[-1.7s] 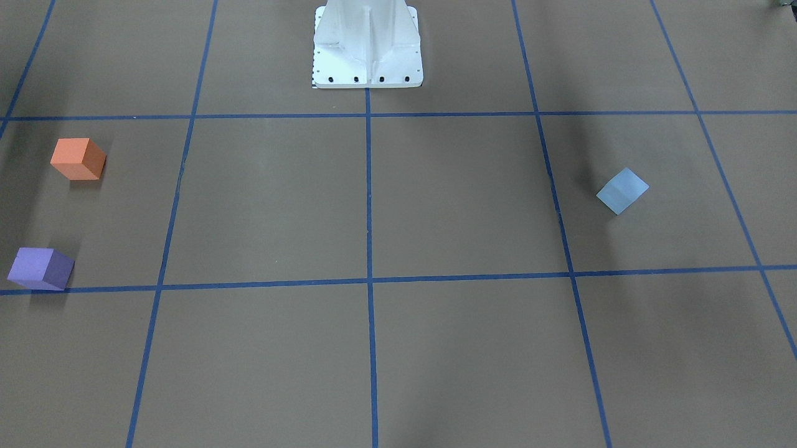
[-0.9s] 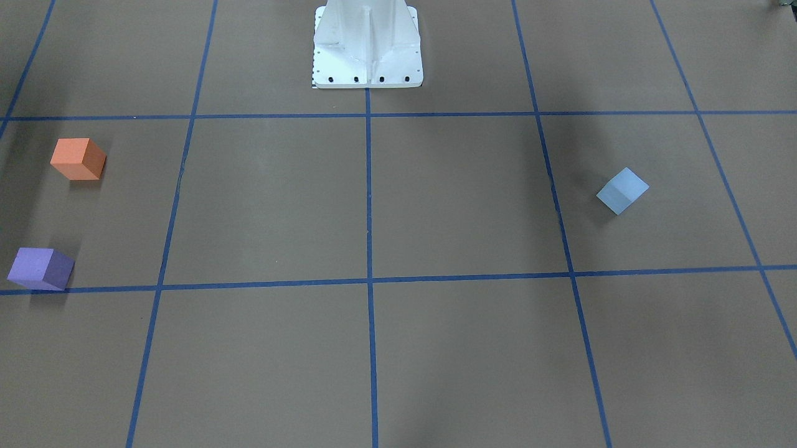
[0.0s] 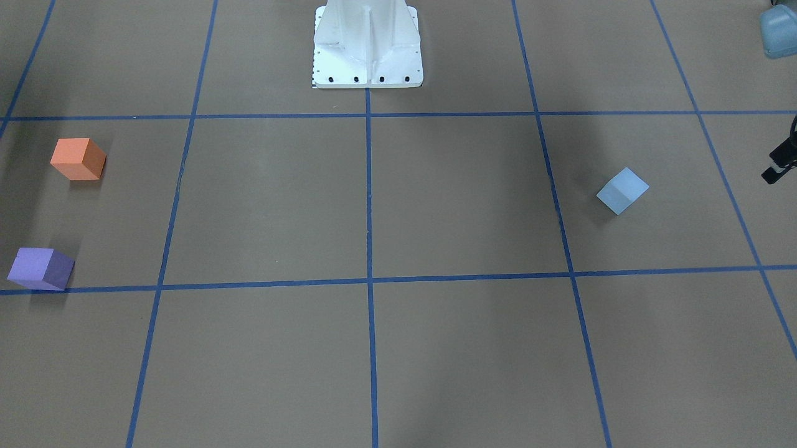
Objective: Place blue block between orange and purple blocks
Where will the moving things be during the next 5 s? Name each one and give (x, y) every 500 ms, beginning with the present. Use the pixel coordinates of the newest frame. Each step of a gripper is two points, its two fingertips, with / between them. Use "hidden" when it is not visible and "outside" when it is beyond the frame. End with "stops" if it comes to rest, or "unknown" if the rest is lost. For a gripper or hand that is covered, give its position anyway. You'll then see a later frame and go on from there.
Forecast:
light blue block: (623, 190) (623, 190) (623, 190) (623, 190) (623, 190) (620, 189) (615, 185) (609, 182) (560, 179) (478, 177) (422, 195)
robot's left gripper: outside/(767, 181) (718, 179)/(684, 193) (666, 181)/(634, 198) (654, 177)/(621, 194) (643, 175)/(611, 192) (640, 177)/(608, 193) (641, 182)/(611, 199) (628, 181)/(608, 191) (584, 178)/(560, 185) (490, 175)/(465, 176) (407, 201)/(382, 201)

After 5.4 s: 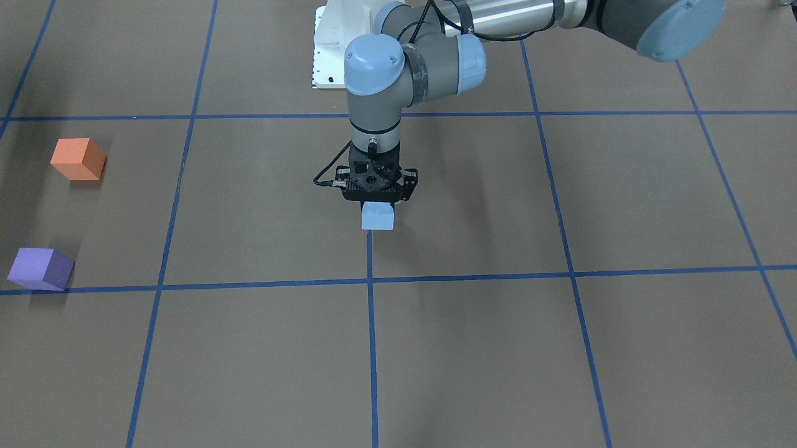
robot's left gripper: (390, 210)/(365, 209) (383, 215)/(359, 213) (383, 214)/(346, 211) (382, 210)/(337, 206) (426, 214)/(377, 213) (513, 218)/(464, 214) (614, 215)/(564, 208) (665, 214)/(613, 205) stops
robot's right gripper: outside outside outside outside (50, 180)/outside (219, 151)/(158, 155) (326, 155)/(272, 159) (375, 182)/(327, 185) (386, 197)/(341, 199) (383, 210)/(340, 211) (385, 210)/(343, 212)

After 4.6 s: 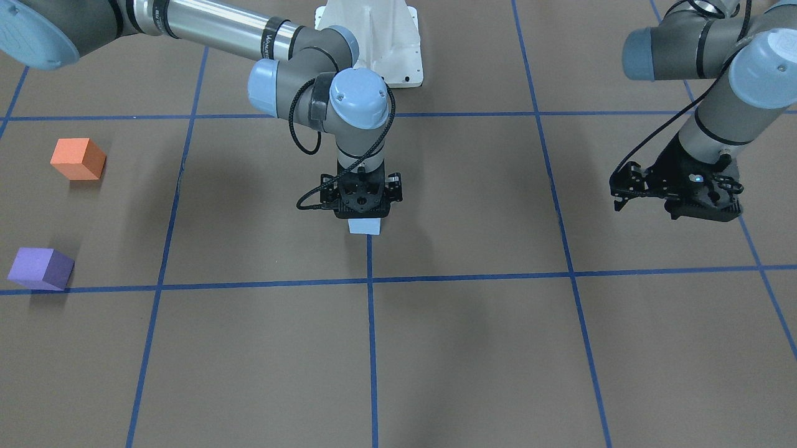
light blue block: (365, 214) (365, 214) (292, 204) (207, 192) (122, 180) (96, 190) (71, 199) (49, 207) (50, 213) (56, 211) (61, 209)
robot's left gripper: (669, 216)/(618, 208) (669, 216)/(617, 208) (668, 214)/(616, 205) (669, 210)/(617, 201) (691, 210)/(638, 201) (737, 209)/(681, 198) stops
robot's right gripper: (383, 211)/(340, 212) (385, 211)/(344, 212) (370, 211)/(342, 212) (268, 184)/(236, 185) (150, 178)/(114, 180) (92, 192)/(58, 195) (77, 202)/(46, 205) (69, 204)/(39, 206) (70, 210)/(39, 211) (77, 207)/(49, 208) (86, 202)/(41, 203)

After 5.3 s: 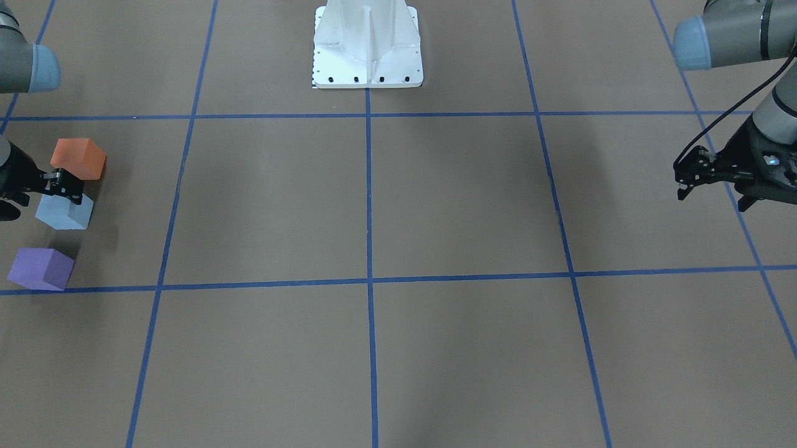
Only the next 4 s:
robot's left gripper: (738, 208)/(681, 197) (749, 207)/(692, 196) outside/(764, 185) outside outside stops
robot's right gripper: (79, 203)/(31, 204) (11, 198)/outside outside outside outside outside outside outside outside

